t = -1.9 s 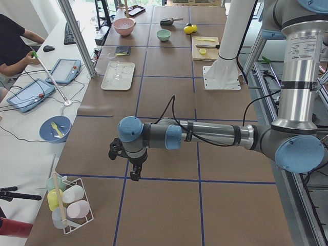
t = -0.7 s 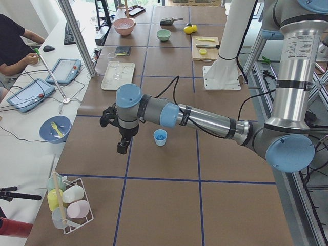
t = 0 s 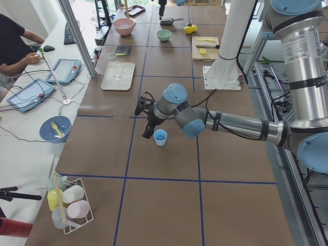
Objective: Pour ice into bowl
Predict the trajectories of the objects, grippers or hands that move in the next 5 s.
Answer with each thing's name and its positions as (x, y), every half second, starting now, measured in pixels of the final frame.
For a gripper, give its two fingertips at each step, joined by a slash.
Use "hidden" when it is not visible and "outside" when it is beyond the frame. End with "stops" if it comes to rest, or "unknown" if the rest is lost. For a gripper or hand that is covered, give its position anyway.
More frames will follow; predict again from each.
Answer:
green bowl: (163, 35) (163, 35) (163, 35) (165, 35) (164, 35) (160, 34) (157, 36) (156, 50) (158, 63) (161, 75) (162, 82)
robot's left gripper: (144, 136)/(149, 121) (154, 131)/(157, 116) (157, 126)/(160, 111) (159, 125)/(161, 111) (160, 126)/(162, 112) (161, 125)/(163, 112) (167, 129)/(168, 115) (169, 141)/(169, 128) (168, 143)/(168, 130) (164, 143)/(164, 130) (162, 145)/(163, 132)
robot's right gripper: (161, 21)/(163, 18) (164, 30)/(166, 26) (167, 35)/(168, 31) (167, 37)/(168, 34) (168, 36)/(168, 36) (166, 33)/(166, 32) (160, 37)/(160, 37) (161, 51)/(161, 51) (165, 63)/(165, 63) (166, 76)/(166, 76) (166, 82)/(167, 81)

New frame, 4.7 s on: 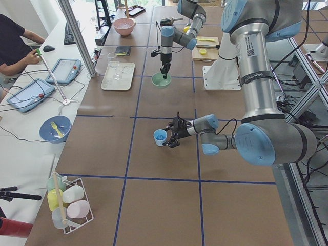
light blue cup: (160, 137) (160, 137) (160, 137) (160, 137) (160, 137) (159, 137) (156, 129) (151, 119) (150, 109) (149, 100) (151, 94)
green bowl: (161, 80) (162, 82) (162, 85) (163, 87) stops
robot's left gripper: (163, 144)/(164, 131) (162, 145)/(162, 132) (161, 144)/(161, 132) (160, 144)/(160, 131) (160, 144)/(160, 131) (159, 143)/(159, 132) (154, 139)/(155, 130) (149, 121)/(151, 113) (147, 106)/(150, 100) (146, 102)/(150, 95) (147, 96)/(150, 91)
robot's right gripper: (166, 79)/(166, 79) (166, 82)/(167, 82) (167, 83)/(167, 83) (168, 85)/(168, 85) (167, 88)/(169, 86) (164, 87)/(169, 82) (159, 78)/(164, 74) (156, 65)/(162, 62) (157, 61)/(163, 58) (160, 57)/(165, 54) (162, 54)/(167, 52)

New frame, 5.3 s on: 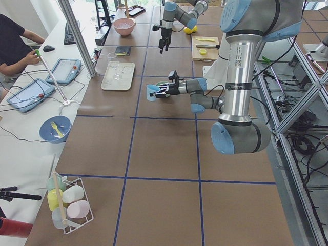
light blue cup: (153, 93) (154, 91) (154, 89) (156, 87) (158, 85) (158, 85) (159, 85) (159, 84) (159, 83) (159, 81) (159, 78)
robot's left gripper: (150, 95)/(152, 90) (153, 91)/(155, 89) (152, 87)/(154, 90) (156, 84)/(157, 89) (157, 82)/(158, 88) (157, 80)/(157, 89) (157, 80)/(157, 88) (157, 80)/(157, 88) (157, 79)/(157, 88) (157, 73)/(158, 82) (157, 73)/(160, 81)

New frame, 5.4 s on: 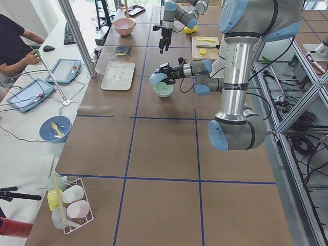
light blue cup: (158, 78) (156, 89) (153, 99) (151, 108) (150, 112) (150, 117) (149, 120) (149, 122) (149, 125) (151, 129) (153, 133)
green bowl: (163, 89) (163, 89) (163, 89) (163, 89) (163, 89) (163, 89) (163, 89) (163, 88) (163, 87) (161, 73) (159, 60)
robot's left gripper: (155, 73)/(158, 81) (150, 83)/(155, 90) (147, 98)/(154, 99) (149, 112)/(153, 108) (147, 120)/(151, 114) (147, 120)/(151, 114) (147, 120)/(151, 114) (147, 125)/(150, 118) (147, 129)/(150, 121) (150, 132)/(151, 123) (152, 138)/(153, 129)
robot's right gripper: (162, 54)/(167, 52) (165, 58)/(169, 56) (167, 67)/(171, 64) (169, 77)/(173, 74) (168, 87)/(172, 84) (166, 87)/(170, 81) (165, 88)/(168, 81) (166, 87)/(167, 84) (166, 85)/(167, 84) (164, 75)/(164, 74) (162, 56)/(162, 56)

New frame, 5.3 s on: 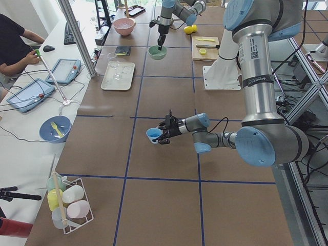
green bowl: (157, 52) (156, 50) (155, 48) (157, 46) (161, 43) (165, 41) (166, 38) (166, 36) (166, 33) stops
robot's left gripper: (153, 140)/(154, 131) (153, 142)/(154, 133) (154, 144)/(155, 132) (154, 144)/(155, 131) (155, 136)/(157, 124) (152, 129)/(155, 118) (147, 128)/(152, 117) (142, 130)/(149, 119) (137, 132)/(145, 121) (127, 136)/(136, 125) (124, 142)/(133, 130)
robot's right gripper: (161, 51)/(161, 51) (158, 47)/(159, 47) (158, 46)/(158, 46) (158, 46)/(159, 45) (162, 44)/(162, 44) (167, 40)/(167, 40) (170, 33)/(170, 33) (168, 29)/(168, 29) (167, 29)/(167, 28) (166, 24)/(166, 19) (167, 13)/(166, 8)

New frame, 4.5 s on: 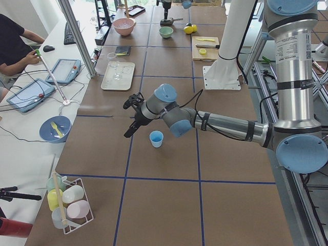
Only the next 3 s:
robot's left gripper: (126, 136)/(135, 125) (124, 143)/(134, 131) (134, 157)/(141, 141) (147, 175)/(152, 157) (150, 178)/(154, 159) stops
robot's right gripper: (166, 24)/(166, 18) (167, 12)/(166, 7) (168, 4)/outside stops

